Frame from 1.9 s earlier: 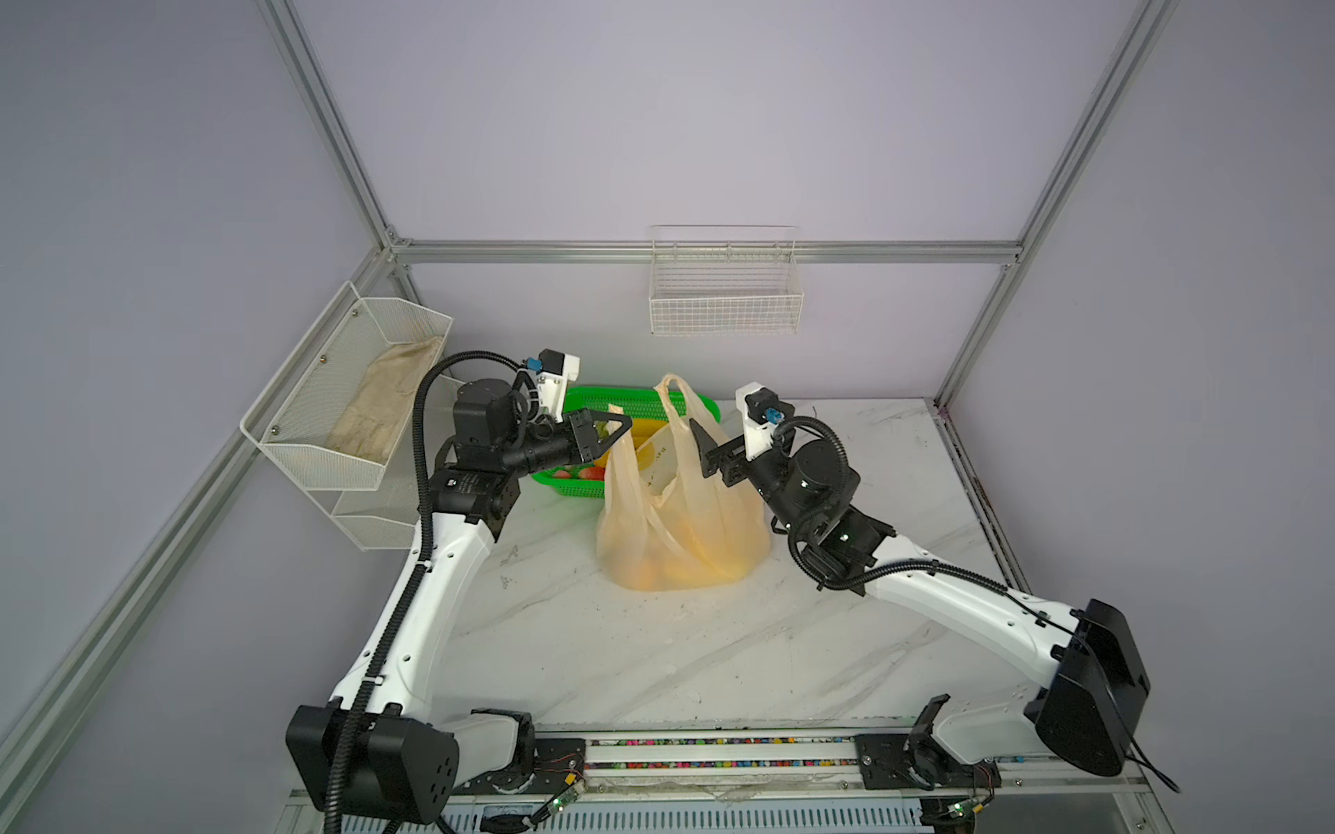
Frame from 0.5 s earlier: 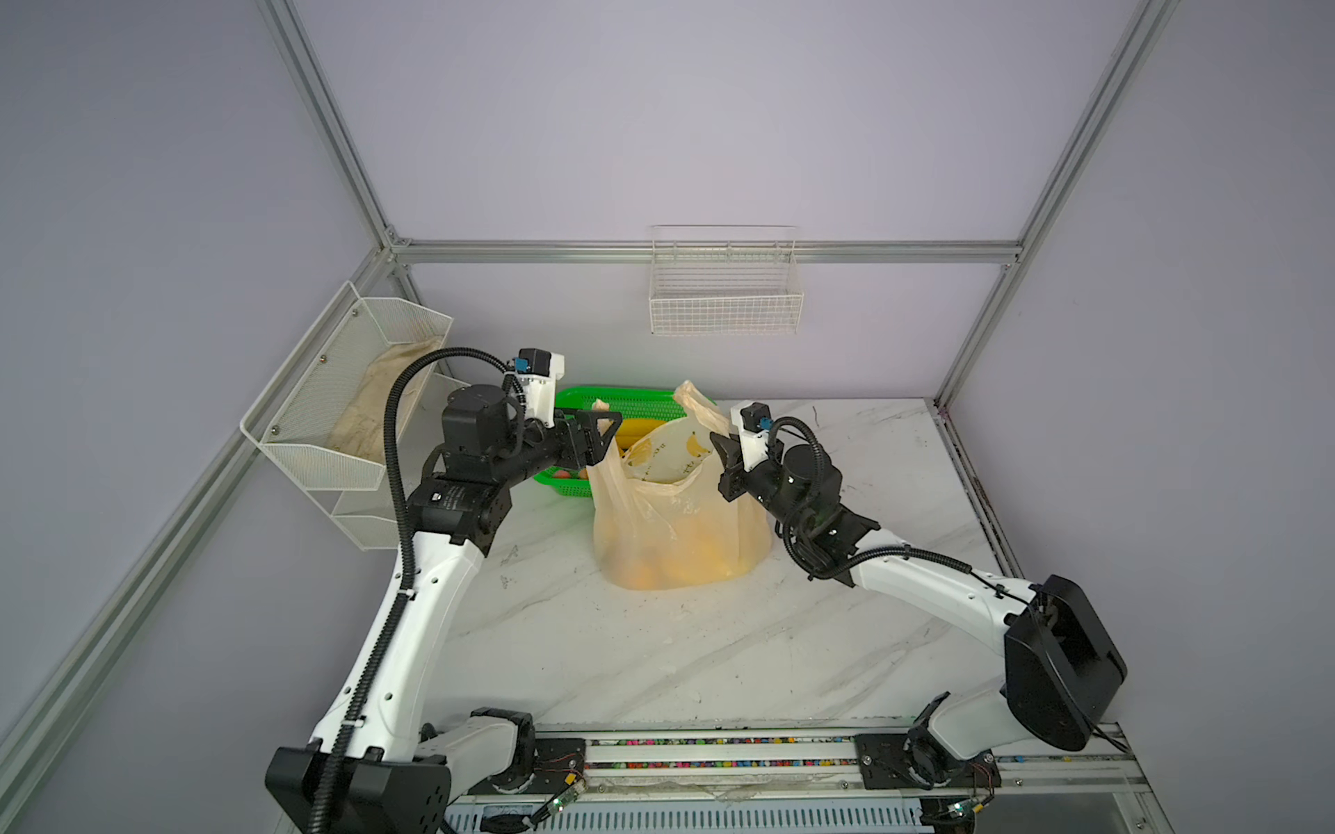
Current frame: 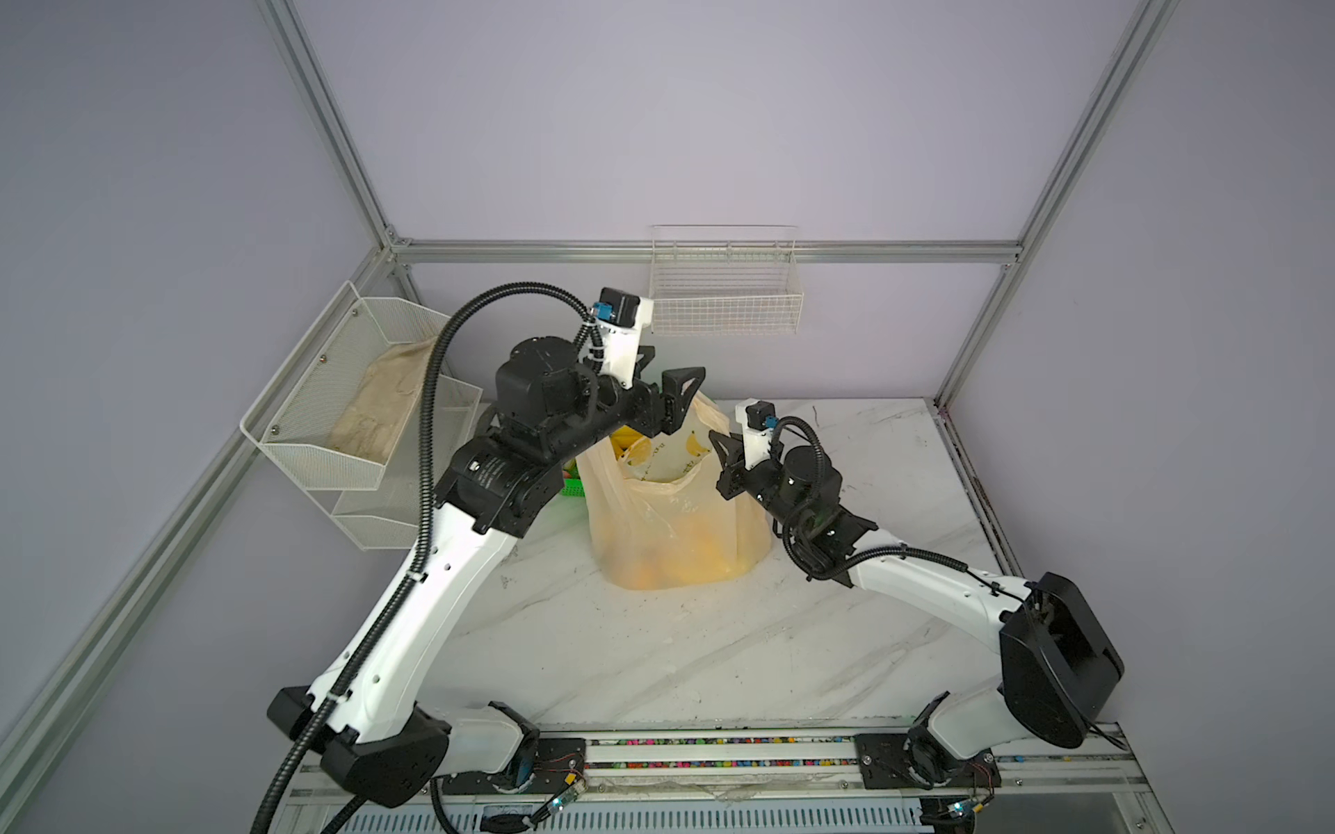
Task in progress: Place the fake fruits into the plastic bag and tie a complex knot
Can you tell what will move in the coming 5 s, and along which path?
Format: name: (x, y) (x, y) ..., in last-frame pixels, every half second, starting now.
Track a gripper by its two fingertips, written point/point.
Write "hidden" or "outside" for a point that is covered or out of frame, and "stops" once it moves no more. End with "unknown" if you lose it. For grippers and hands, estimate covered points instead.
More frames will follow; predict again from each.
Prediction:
robot's left gripper: (656, 352)/(703, 373) (686, 384)/(728, 398) (684, 381)/(716, 392) (697, 387)/(701, 388) (702, 397)/(703, 397) (709, 403)/(711, 403) (704, 390)/(705, 391) (700, 383)/(701, 383) (679, 372)/(715, 388) (713, 399)/(737, 408) (720, 382)/(730, 386)
robot's right gripper: (711, 433)/(712, 433) (712, 435)/(713, 434) (712, 435)/(713, 434) (712, 435)/(713, 434) (713, 441)/(758, 408) (700, 431)/(726, 384) (703, 444)/(706, 438) (722, 462)/(734, 448) (730, 436)/(739, 427) stops

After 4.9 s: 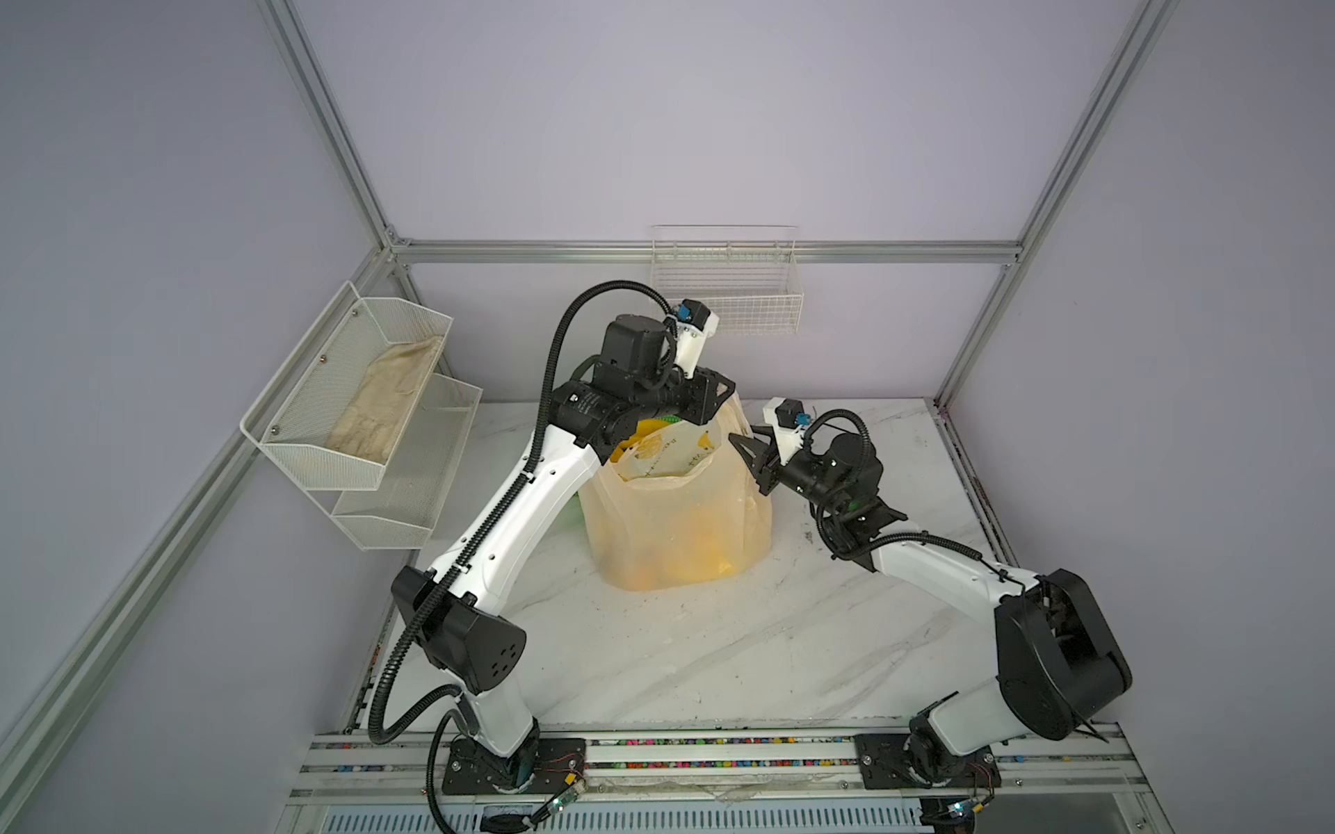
robot's left gripper: (717, 380)/(734, 387) (728, 386)/(729, 386) (730, 388)/(732, 388) (731, 398)/(733, 399) (730, 380)/(731, 380) (732, 382)/(733, 382) (735, 389)/(736, 389) (728, 409)/(729, 409) (702, 385)/(734, 406) (718, 414)/(739, 434) (731, 407)/(740, 416)
robot's right gripper: (730, 436)/(738, 428) (713, 437)/(749, 409) (705, 410)/(720, 389) (713, 431)/(718, 424) (702, 424)/(737, 401) (696, 413)/(741, 391) (724, 406)/(742, 403) (740, 441)/(741, 441) (730, 442)/(731, 442) stops

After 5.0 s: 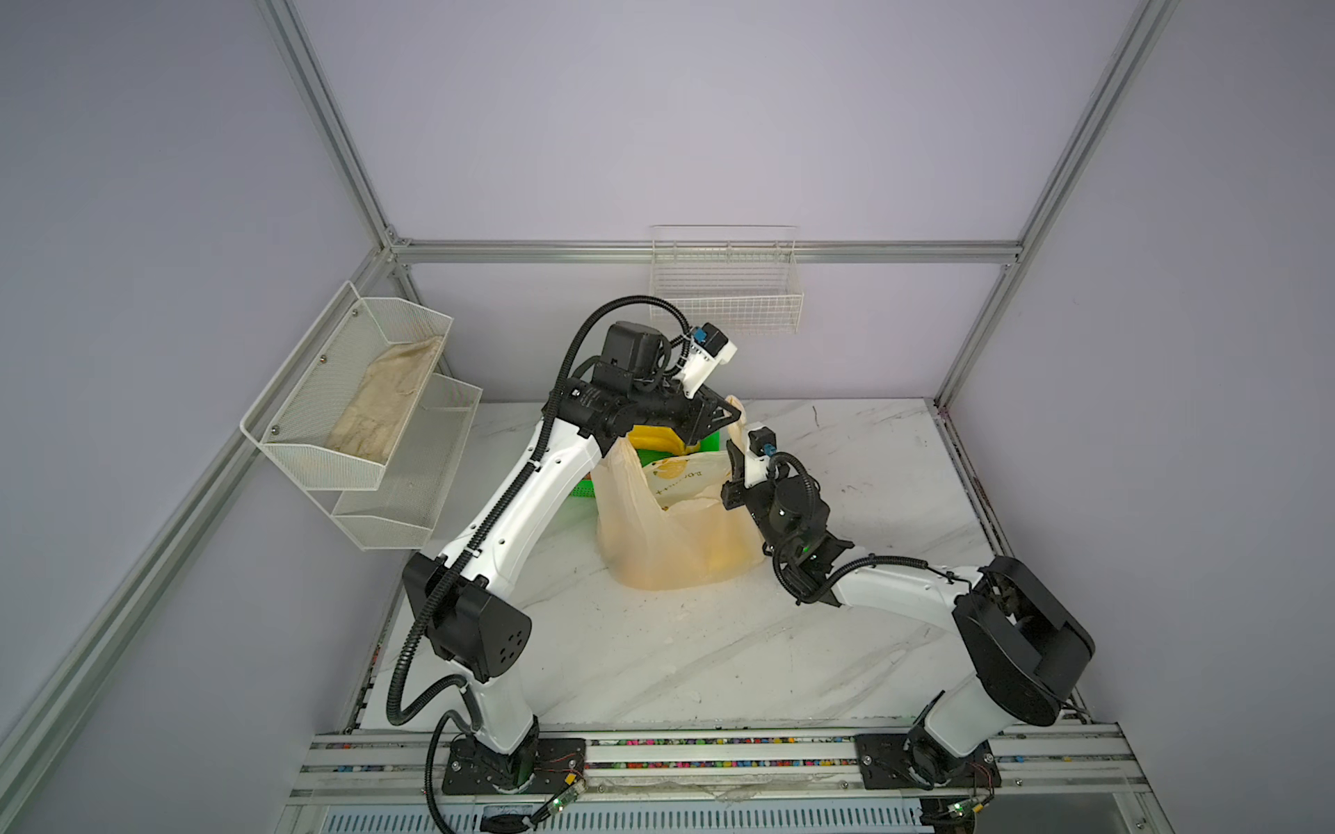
robot's left gripper: (732, 408)/(739, 414) (729, 406)/(730, 407) (731, 408)/(732, 408) (731, 409)/(732, 410) (727, 405)/(736, 413) (671, 358)/(705, 386) (554, 434)/(610, 463) (570, 438)/(615, 469) (592, 430)/(627, 467) (609, 444)/(624, 462) (631, 466)/(631, 467)
robot's right gripper: (728, 443)/(729, 442) (723, 451)/(766, 423) (717, 455)/(737, 416) (727, 455)/(734, 433) (733, 446)/(733, 444) (737, 437)/(737, 436) stops

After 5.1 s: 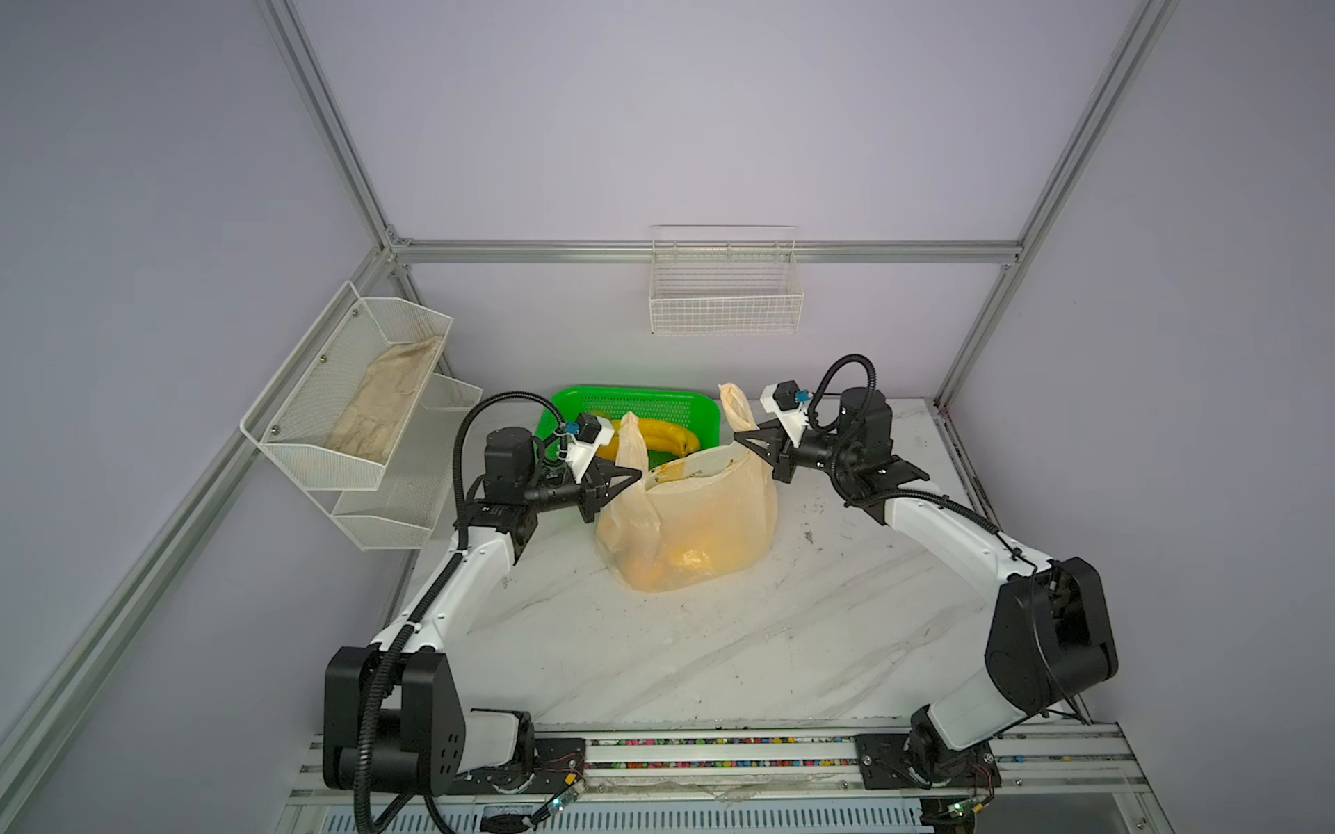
robot's left gripper: (640, 473)/(641, 474) (686, 476)/(686, 477) (704, 475)/(704, 477) (709, 474)/(709, 476) (714, 460)/(714, 462) (723, 458)/(722, 459) (726, 457)/(726, 459) (725, 457)/(725, 459) (725, 457)/(725, 458) (727, 455)/(726, 457) (724, 436)/(722, 459)
robot's right gripper: (736, 435)/(737, 434) (734, 442)/(738, 432) (747, 446)/(754, 429) (745, 449)/(749, 437) (743, 455)/(749, 435) (742, 467)/(749, 443) (740, 458)/(747, 432) (730, 460)/(736, 435) (730, 452)/(734, 434) (731, 446)/(733, 439) (733, 441)/(733, 440)

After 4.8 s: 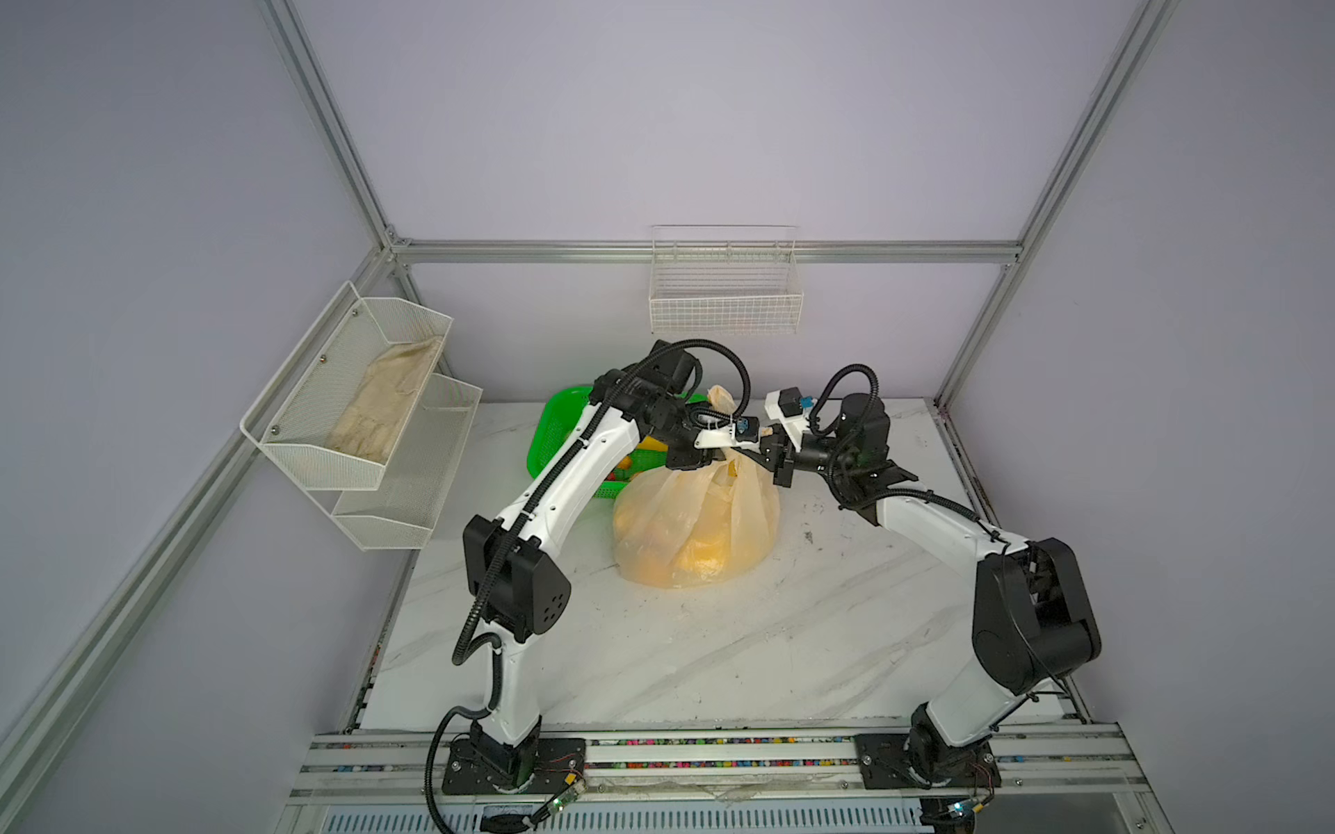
robot's left gripper: (726, 451)/(725, 459) (695, 408)/(700, 446) (702, 389)/(716, 435) (718, 377)/(727, 413) (720, 385)/(726, 406) (721, 392)/(721, 393) (708, 415)/(708, 417) (710, 441)/(711, 442) (725, 459)/(726, 460) (737, 468)/(738, 470) (737, 470)/(738, 471)

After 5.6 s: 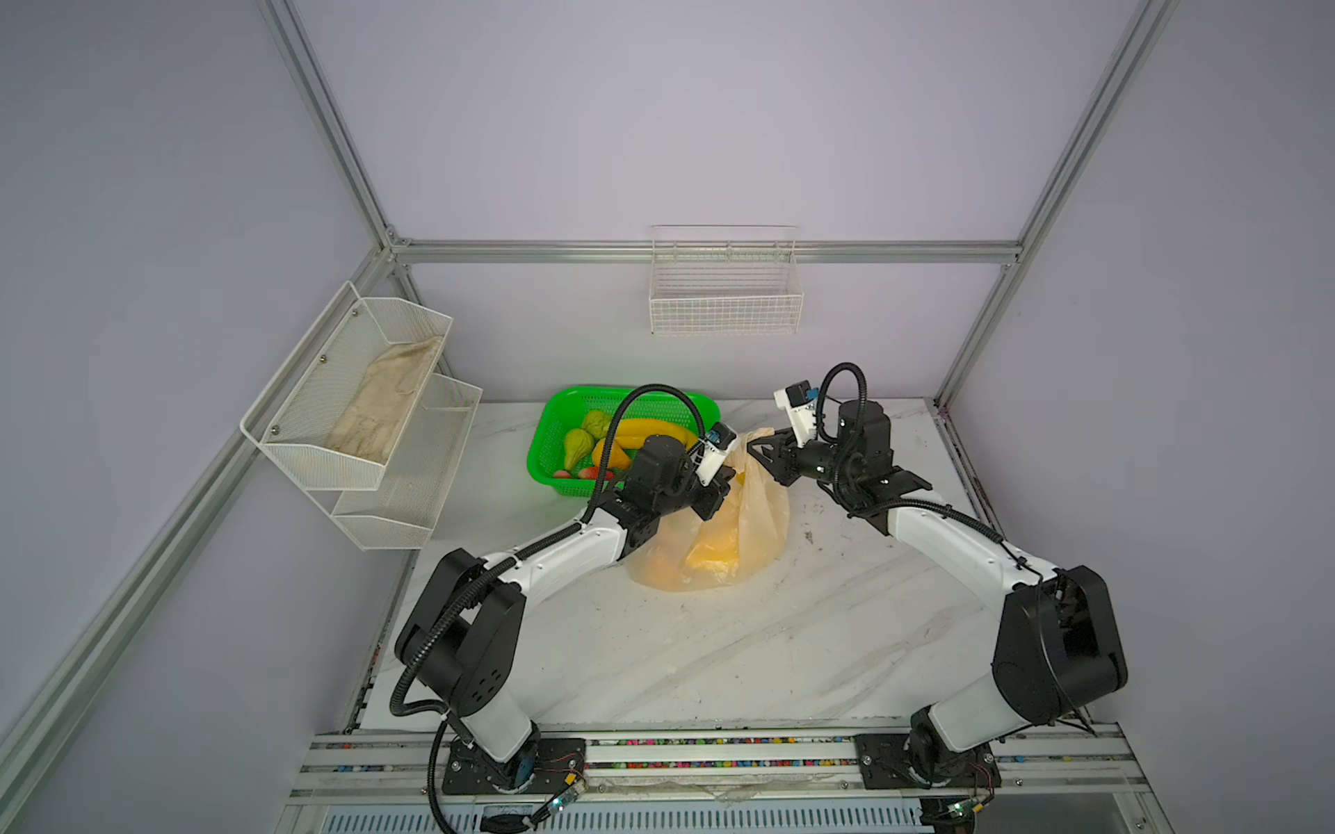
robot's left gripper: (733, 471)/(734, 472) (730, 475)/(731, 476) (729, 476)/(730, 477) (728, 476)/(729, 477) (729, 476)/(730, 477) (728, 479)/(729, 480) (729, 480)/(730, 481) (725, 482)/(732, 491) (697, 451)/(721, 482) (698, 447)/(721, 483) (719, 438)/(731, 466)

